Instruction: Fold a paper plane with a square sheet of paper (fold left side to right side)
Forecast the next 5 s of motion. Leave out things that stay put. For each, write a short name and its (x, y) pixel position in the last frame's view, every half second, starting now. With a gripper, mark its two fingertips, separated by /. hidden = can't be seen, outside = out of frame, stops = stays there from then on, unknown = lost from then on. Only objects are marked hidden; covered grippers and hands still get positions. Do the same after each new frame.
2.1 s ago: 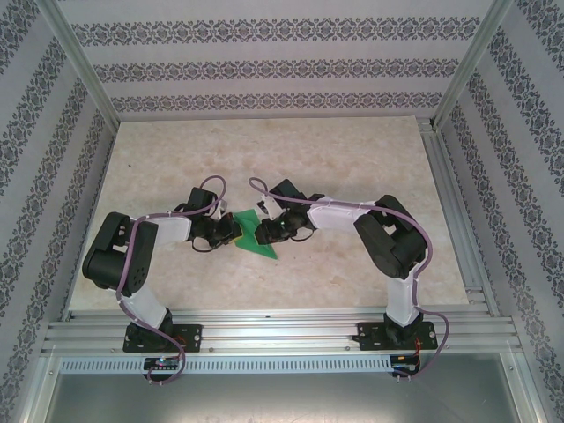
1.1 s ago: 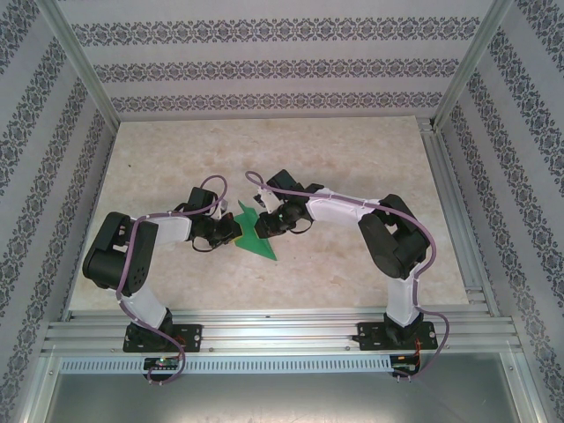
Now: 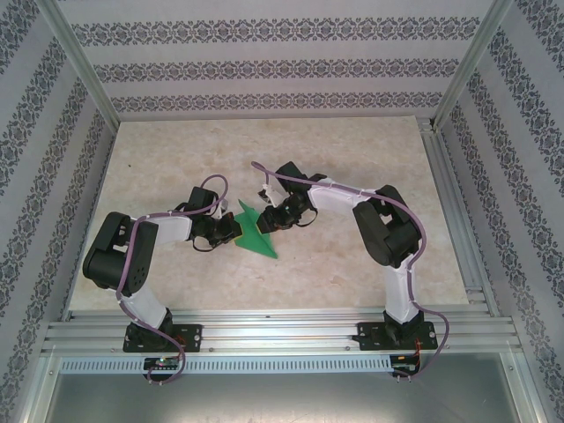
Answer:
robot's left gripper: (242, 235)/(242, 235) (242, 235)/(242, 235) (242, 235)/(242, 234) (241, 235)/(242, 234) (241, 235)/(242, 234) (241, 235)/(242, 234) (241, 235)/(242, 234) (241, 235)/(241, 234) (241, 235)/(241, 235) (241, 235)/(241, 235) (232, 224)/(234, 223)
robot's right gripper: (259, 233)/(265, 232) (258, 227)/(265, 226) (249, 238)/(260, 232) (247, 238)/(258, 232) (247, 239)/(256, 233) (252, 232)/(253, 232) (255, 231)/(256, 231) (260, 229)/(261, 229) (260, 233)/(262, 233) stops

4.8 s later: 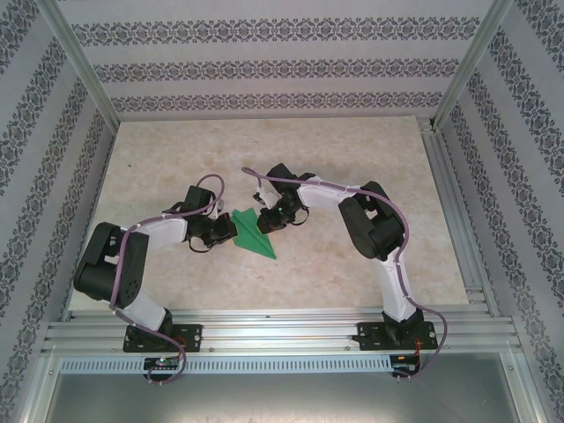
robot's left gripper: (236, 235)/(237, 235) (241, 220)/(242, 219) (256, 218)/(256, 218) (255, 221)/(255, 220) (254, 222)/(254, 222) (253, 222)/(253, 222) (253, 222)/(253, 222) (253, 222)/(253, 222) (253, 222)/(253, 222) (254, 222)/(254, 222) (246, 198)/(248, 197)
robot's right gripper: (260, 234)/(262, 233) (260, 234)/(262, 233) (260, 234)/(262, 233) (260, 234)/(262, 233) (258, 234)/(263, 232) (265, 232)/(269, 231) (257, 247)/(262, 246) (262, 248)/(267, 246) (269, 248)/(273, 248) stops

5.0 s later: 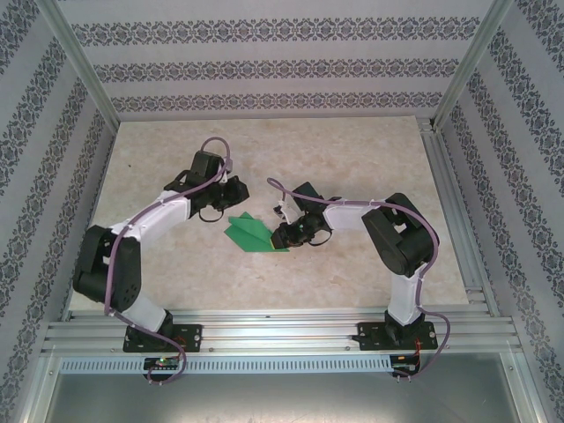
robot's left gripper: (246, 197)/(248, 196) (266, 233)/(267, 233) (267, 236)/(267, 236) (262, 238)/(263, 237) (240, 230)/(240, 230) (217, 222)/(217, 222) (238, 220)/(238, 220) (252, 230)/(252, 230) (253, 228)/(254, 228) stops
robot's right gripper: (273, 248)/(277, 248) (272, 249)/(276, 248) (273, 249)/(276, 248) (273, 249)/(277, 249) (273, 250)/(277, 249) (273, 250)/(277, 249) (273, 250)/(277, 249) (273, 250)/(277, 249) (270, 247)/(273, 248) (263, 241)/(265, 242) (279, 241)/(280, 242)

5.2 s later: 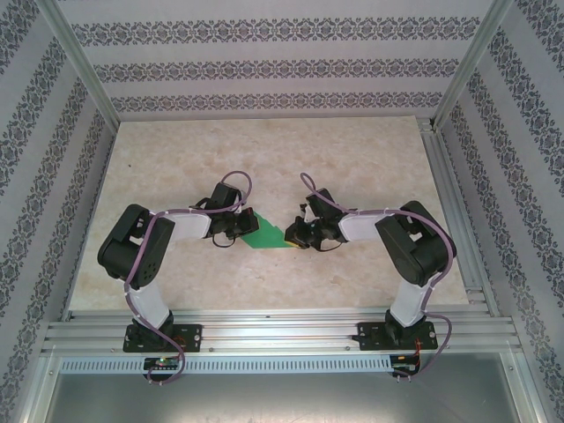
green paper plane: (260, 231) (260, 231) (260, 231) (260, 231) (260, 231) (262, 228) (271, 215) (279, 203) (280, 206) (291, 193) (297, 216)
robot's left gripper: (256, 228)/(257, 227) (256, 227)/(257, 227) (252, 206)/(258, 203) (228, 232)/(238, 224) (240, 229)/(246, 222) (249, 214)/(250, 212) (265, 195)/(266, 194) (273, 191)/(274, 191) (274, 193)/(274, 194) (218, 174)/(240, 178) (189, 200)/(213, 193)
robot's right gripper: (285, 241)/(287, 242) (299, 245)/(301, 246) (303, 231)/(312, 232) (283, 222)/(292, 221) (284, 227)/(294, 227) (290, 233)/(301, 233) (297, 215)/(313, 214) (290, 224)/(297, 212) (289, 221)/(290, 220) (303, 214)/(303, 214) (305, 229)/(305, 229)

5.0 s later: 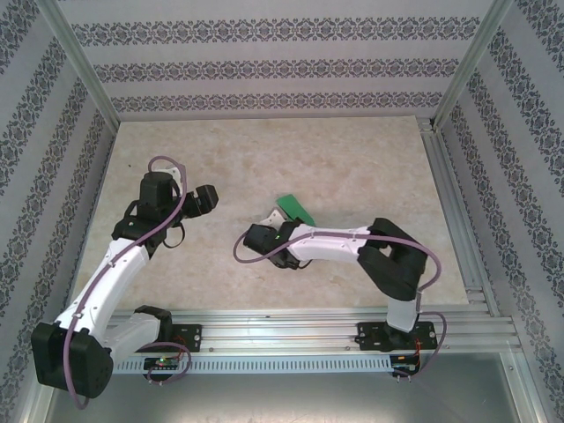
green paper plane: (297, 216) (292, 229) (292, 231) (293, 233) (293, 226) (292, 234) (292, 235) stops
robot's left gripper: (189, 200)/(213, 193) (199, 213)/(220, 207) (255, 235)/(268, 229) (274, 221)/(279, 218) (289, 209)/(289, 209) (289, 214)/(289, 214) (284, 212)/(284, 212) (259, 206)/(271, 212) (279, 245)/(292, 258) (285, 243)/(300, 258) (290, 248)/(293, 251)
robot's right gripper: (305, 229)/(305, 229) (269, 258)/(285, 239) (314, 218)/(334, 219) (320, 218)/(335, 222) (318, 215)/(328, 216) (302, 214)/(308, 214) (304, 214)/(304, 214) (309, 219)/(309, 219) stops

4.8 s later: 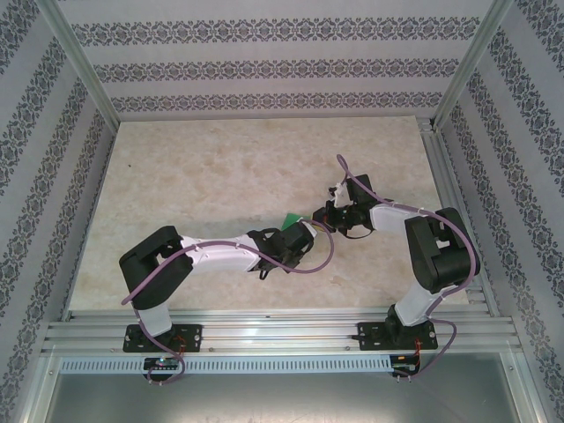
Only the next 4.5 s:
robot's left gripper: (287, 245)/(295, 253) (290, 250)/(291, 252) (291, 239)/(291, 239) (294, 235)/(294, 235) (296, 235)/(297, 235) (293, 236)/(293, 236) (294, 233)/(294, 233) (293, 228)/(294, 228) (294, 233)/(294, 233) (295, 235)/(295, 234)
robot's right gripper: (309, 224)/(309, 224) (312, 216)/(319, 221) (321, 223)/(322, 224) (309, 222)/(309, 222) (302, 219)/(303, 219) (300, 221)/(300, 221) (300, 214)/(303, 217) (304, 215)/(306, 218) (305, 223)/(305, 223) (305, 223)/(305, 223)

